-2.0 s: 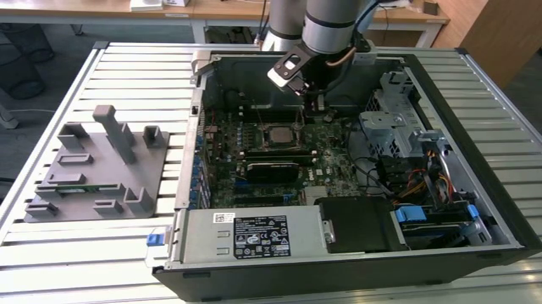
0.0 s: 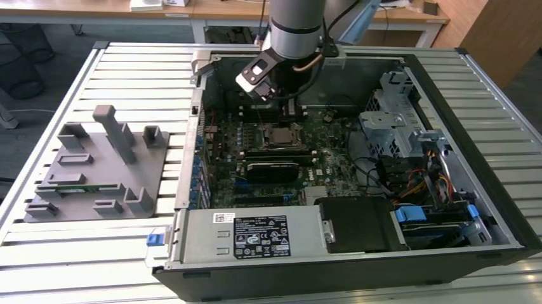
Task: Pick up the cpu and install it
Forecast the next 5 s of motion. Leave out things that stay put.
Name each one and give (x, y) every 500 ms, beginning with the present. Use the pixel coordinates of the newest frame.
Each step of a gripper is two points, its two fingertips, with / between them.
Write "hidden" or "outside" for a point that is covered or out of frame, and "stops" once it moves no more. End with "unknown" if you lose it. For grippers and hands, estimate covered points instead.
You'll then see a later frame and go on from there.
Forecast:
metal CPU socket locking lever: (294, 131) (290, 134) (287, 137) (284, 140) stops
gripper: (281, 131)/(281, 130) (276, 133)/(276, 133) (272, 135)/(272, 135) (268, 137)/(268, 136) (266, 138)/(266, 138) (265, 139)/(265, 139) (265, 139)/(265, 139) (265, 139)/(265, 138) (265, 137)/(265, 137) (267, 137)/(267, 137) (271, 138)/(271, 138)

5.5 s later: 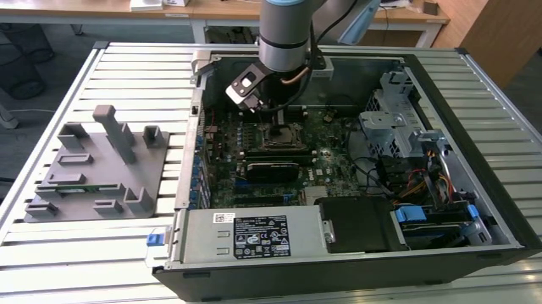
gripper: (273, 138)/(273, 138) (275, 138)/(275, 138) (277, 138)/(277, 138) (278, 138)/(278, 137) (278, 135)/(278, 135) (278, 131)/(278, 131) (279, 127)/(279, 127) stops

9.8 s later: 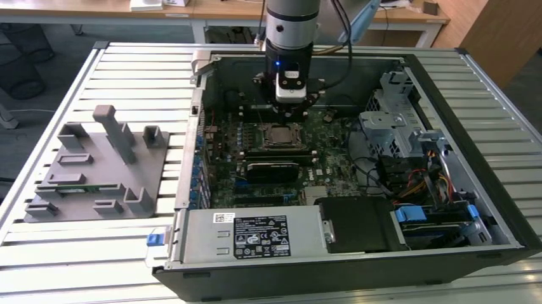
gripper: (281, 127)/(281, 127) (281, 127)/(281, 127) (281, 125)/(281, 125) (281, 124)/(281, 124) (282, 124)/(281, 124) (282, 124)/(281, 124) (279, 124)/(279, 124) (274, 124)/(274, 124) (274, 124)/(274, 124) (269, 124)/(268, 124) (258, 124)/(258, 124)

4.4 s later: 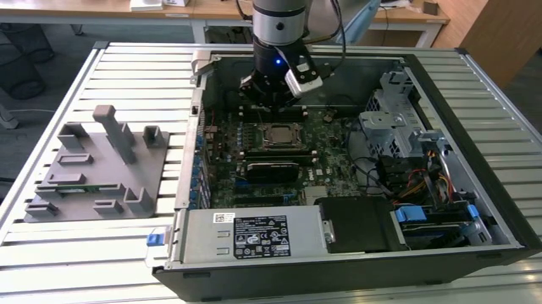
metal CPU socket locking lever: (259, 117) (259, 117) (259, 117) (259, 117) (259, 117) (259, 117) (259, 117) (262, 117) (265, 117) (268, 117) (271, 117)
gripper: (271, 124)/(270, 124) (260, 124)/(260, 124) (255, 123)/(254, 123) (252, 120)/(252, 120) (250, 117)/(250, 117) (248, 115)/(248, 115) (249, 113)/(249, 113) (256, 113)/(255, 113) (260, 113)/(260, 113) (266, 113)/(266, 113) (267, 113)/(267, 113)

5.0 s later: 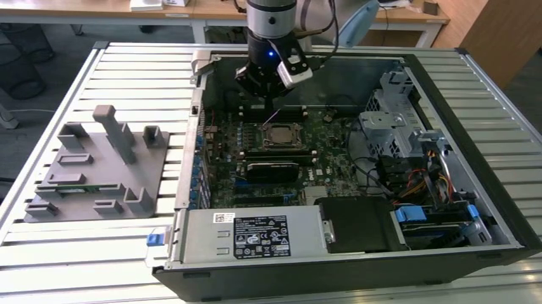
gripper: (267, 113)/(267, 113) (269, 114)/(268, 114) (269, 114)/(269, 114) (271, 114)/(271, 114) (273, 114)/(272, 114) (274, 112)/(274, 112) (276, 113)/(276, 113) (277, 115)/(277, 115) (280, 116)/(280, 116) (283, 117)/(283, 117) (284, 119)/(283, 119)

